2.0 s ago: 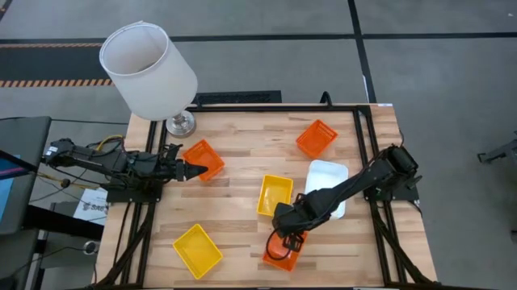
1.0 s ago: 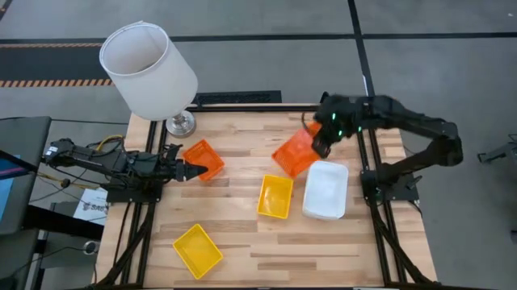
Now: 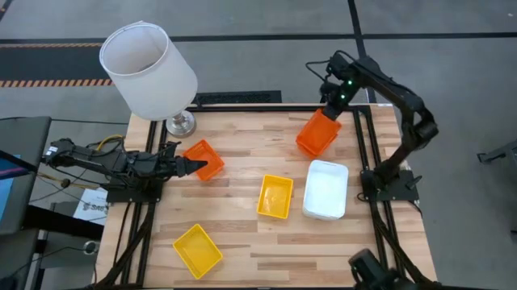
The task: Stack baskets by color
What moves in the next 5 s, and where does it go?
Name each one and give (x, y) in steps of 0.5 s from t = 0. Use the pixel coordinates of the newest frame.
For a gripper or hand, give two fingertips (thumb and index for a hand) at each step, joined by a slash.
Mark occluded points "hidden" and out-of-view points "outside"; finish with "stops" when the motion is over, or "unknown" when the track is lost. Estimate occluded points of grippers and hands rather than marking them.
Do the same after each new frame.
orange plastic basket: (318, 133) (315, 137) (311, 141) (308, 145) stops
orange plastic basket: (317, 139) (313, 141) (310, 144) (307, 147) stops
orange plastic basket: (203, 160) (203, 160) (203, 160) (203, 160) (203, 160) (203, 160) (203, 160) (203, 160) (203, 160) (210, 154) (222, 144)
robot's right gripper: (326, 117)/(326, 117) (319, 125)/(319, 125) (315, 131)/(317, 130) (313, 118)/(317, 114) (316, 123)/(319, 119) (316, 132)/(319, 128) (311, 128)/(314, 124) (268, 116)/(271, 111) (226, 139)/(231, 132) (212, 156)/(218, 149) (216, 163)/(219, 159)

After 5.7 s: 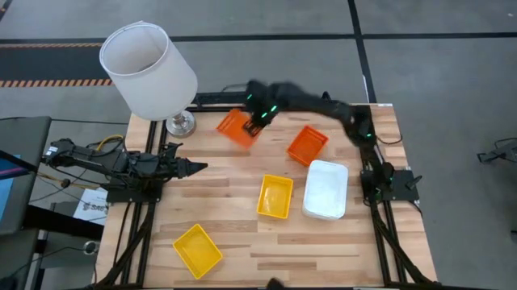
orange plastic basket: (239, 129) (281, 120) (316, 117) (317, 130) (315, 140) (312, 143) stops
yellow plastic basket: (198, 251) (198, 251) (198, 251) (198, 251) (198, 251) (198, 251) (198, 251) (198, 251) (198, 251) (198, 251) (200, 240)
human hand: outside outside (366, 284)/(406, 274) (352, 286)/(385, 269) (340, 286)/(367, 265) (331, 283)/(355, 260) (326, 280)/(354, 261) (322, 276)/(355, 264) outside outside outside
robot's left gripper: (204, 165)/(206, 165) (204, 163)/(207, 163) (203, 164)/(206, 164) (203, 163)/(206, 163) (203, 163)/(206, 163) (203, 163)/(206, 163) (203, 163)/(206, 163) (203, 164)/(206, 164) (196, 214)/(197, 219) (185, 231)/(190, 238) (190, 222)/(199, 225)
robot's right gripper: (252, 127)/(252, 127) (311, 99)/(311, 99) (320, 102)/(319, 101) (321, 119)/(321, 119) (314, 125)/(314, 125) (310, 129)/(309, 128) (309, 131)/(306, 128) (299, 124)/(295, 116) (283, 123)/(282, 112) (283, 134)/(281, 124) (284, 138)/(283, 128)

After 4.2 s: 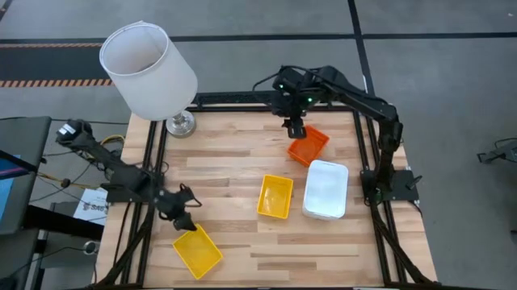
yellow plastic basket: (198, 251) (198, 251) (202, 233) (223, 209) (223, 209) (223, 209) (227, 207) (248, 198) (268, 190) (279, 186) (276, 189)
robot's left gripper: (192, 224)/(195, 229) (185, 231)/(192, 237) (199, 211)/(209, 213) (227, 174)/(234, 172) (223, 147)/(227, 145) (187, 121)/(188, 121) (182, 124)/(183, 123) stops
robot's right gripper: (282, 128)/(281, 117) (282, 135)/(281, 125) (285, 141)/(284, 131) (265, 147)/(268, 139) (244, 181)/(249, 172) (230, 200)/(235, 192) (232, 203)/(234, 200) (241, 177)/(241, 176) (294, 177)/(294, 177) (288, 186)/(288, 187) (285, 190)/(287, 190)

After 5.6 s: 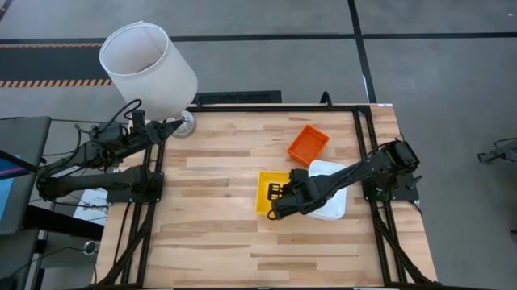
robot's left gripper: (181, 122)/(182, 121) (182, 124)/(183, 123) (181, 125)/(183, 124) (186, 128)/(188, 129) (193, 131)/(192, 142) (206, 148)/(204, 159) (205, 157)/(203, 167) (205, 163)/(203, 173) (203, 155)/(205, 163) stops
robot's right gripper: (285, 191)/(288, 191) (282, 191)/(290, 191) (277, 182)/(286, 181) (299, 165)/(303, 155) (329, 156)/(330, 145) (344, 163)/(342, 153) (335, 186)/(331, 175) (332, 188)/(328, 177) (329, 192)/(326, 179) stops

